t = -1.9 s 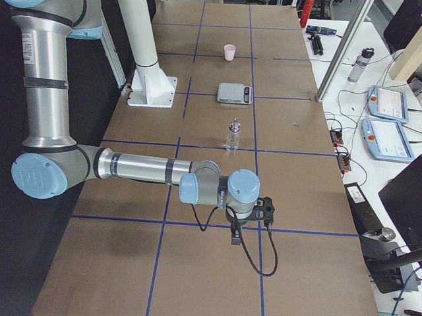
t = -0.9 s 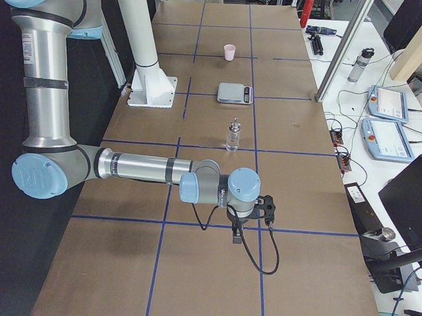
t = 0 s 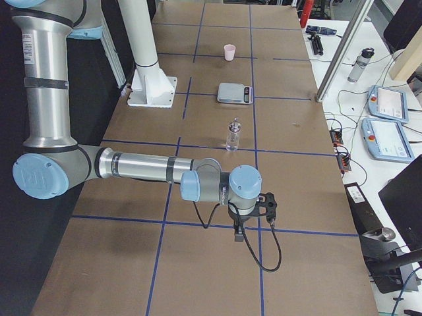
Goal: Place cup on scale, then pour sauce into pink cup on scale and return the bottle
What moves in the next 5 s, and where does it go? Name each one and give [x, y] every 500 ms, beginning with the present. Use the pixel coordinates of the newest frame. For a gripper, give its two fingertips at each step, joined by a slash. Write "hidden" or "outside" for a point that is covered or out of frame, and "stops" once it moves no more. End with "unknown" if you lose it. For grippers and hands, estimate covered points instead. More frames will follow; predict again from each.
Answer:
pink cup: [229, 52] [229, 52] [229, 52] [229, 52] [229, 52] [229, 52] [228, 53] [228, 48] [230, 52] [234, 62] [237, 73]
robot's left gripper: outside [236, 9]/[234, 14] [231, 24]/[230, 30] [231, 33]/[231, 39] [230, 38]/[231, 44] [228, 42]/[228, 48] [228, 46]/[228, 47] [226, 42]/[226, 42] [229, 38]/[229, 38] [232, 46]/[232, 46] [235, 64]/[235, 64]
robot's right gripper: [238, 210]/[238, 235] [240, 206]/[241, 230] [241, 206]/[242, 230] [241, 206]/[241, 230] [243, 205]/[243, 229] [244, 205]/[243, 228] [244, 204]/[244, 227] [245, 202]/[244, 226] [247, 188]/[248, 211] [239, 167]/[238, 187] [231, 148]/[229, 167]

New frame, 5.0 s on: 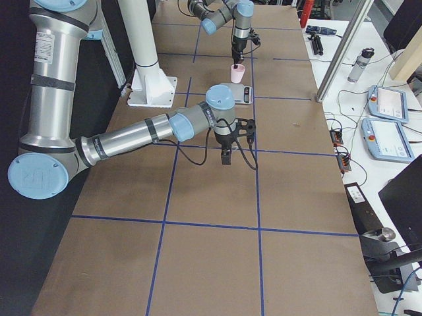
pink cup: [237, 73] [235, 77] [233, 82] stops
robot's left gripper: [235, 64]/[235, 65] [233, 75]/[233, 75] [229, 78]/[229, 78] [230, 77]/[230, 77] [232, 71]/[234, 74] [233, 51]/[237, 58] [234, 38]/[238, 45] [232, 29]/[233, 35] [239, 18]/[237, 25] [244, 9]/[242, 18] [247, 6]/[244, 15]
robot's right gripper: [231, 147]/[229, 166] [228, 141]/[226, 160] [226, 142]/[225, 161] [225, 143]/[224, 162] [225, 140]/[223, 159] [218, 138]/[214, 156] [210, 131]/[206, 147] [209, 125]/[207, 141] [214, 129]/[214, 143] [216, 132]/[217, 145] [218, 132]/[219, 145]

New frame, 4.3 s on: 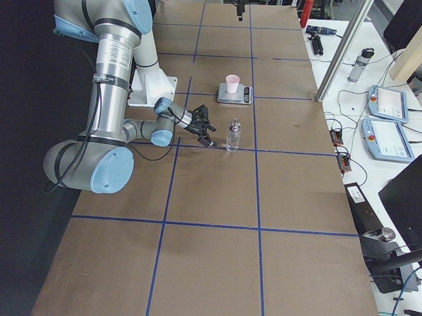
clear glass sauce bottle: [233, 136] [233, 136] [233, 136] [233, 136] [233, 136] [233, 136] [233, 136] [233, 136] [234, 135] [235, 131] [237, 124]
robot's left gripper: [243, 12]/[240, 20] [247, 6]/[244, 15] [248, 6]/[245, 15] [248, 6]/[245, 15] [249, 6]/[245, 15] [249, 6]/[246, 15] [250, 5]/[247, 14] stops
robot's right gripper: [215, 131]/[216, 144] [217, 132]/[218, 145] [219, 132]/[220, 145] [222, 133]/[223, 145] [226, 133]/[228, 146] [229, 134]/[230, 146] [233, 131]/[235, 143] [234, 132]/[236, 144] [236, 132]/[237, 144] [237, 133]/[239, 142] [241, 121]/[243, 130]

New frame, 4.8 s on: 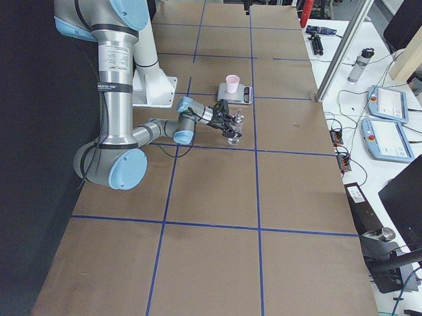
clear glass sauce bottle: [235, 128] [238, 119] [240, 109] [243, 101] [245, 94] [248, 88] [247, 87] [243, 92] stops
robot's left gripper: [251, 4]/[248, 13] outside/[249, 8] outside/[247, 4] outside/[248, 3] outside outside outside stops
robot's right gripper: [239, 129]/[240, 138] [242, 115]/[244, 123] [243, 105]/[246, 113] [246, 100]/[250, 106] [250, 92]/[255, 95] [253, 88]/[258, 88] [248, 93]/[253, 90] [245, 97]/[248, 93] [246, 99]/[249, 93] [247, 94]/[250, 87] [248, 93]/[251, 85]

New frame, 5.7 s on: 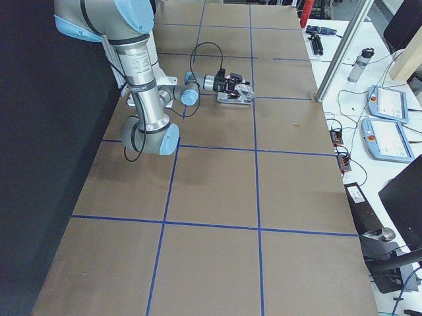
clear glass sauce bottle: [243, 91] [243, 91] [243, 91] [243, 91] [242, 90] [242, 89] [242, 88] [241, 88] [241, 85] stops
robot's right gripper: [248, 95]/[250, 85] [248, 95]/[249, 84] [247, 94]/[249, 84] [247, 94]/[249, 84] [247, 94]/[249, 84] [247, 92]/[249, 82] [247, 91]/[249, 82] [246, 91]/[248, 82] [244, 85]/[246, 78] stops

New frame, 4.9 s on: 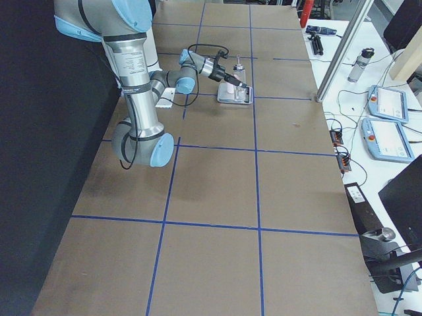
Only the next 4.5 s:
clear glass sauce bottle: [239, 80] [239, 96] [238, 107] [236, 115] [235, 123] [234, 127] [232, 131] [232, 133] stops
robot's right gripper: [243, 84]/[246, 87] [243, 95]/[245, 101] [243, 108]/[243, 115] [244, 116]/[244, 124] [240, 121]/[240, 130] [237, 130]/[237, 138] [236, 133]/[236, 141] stops

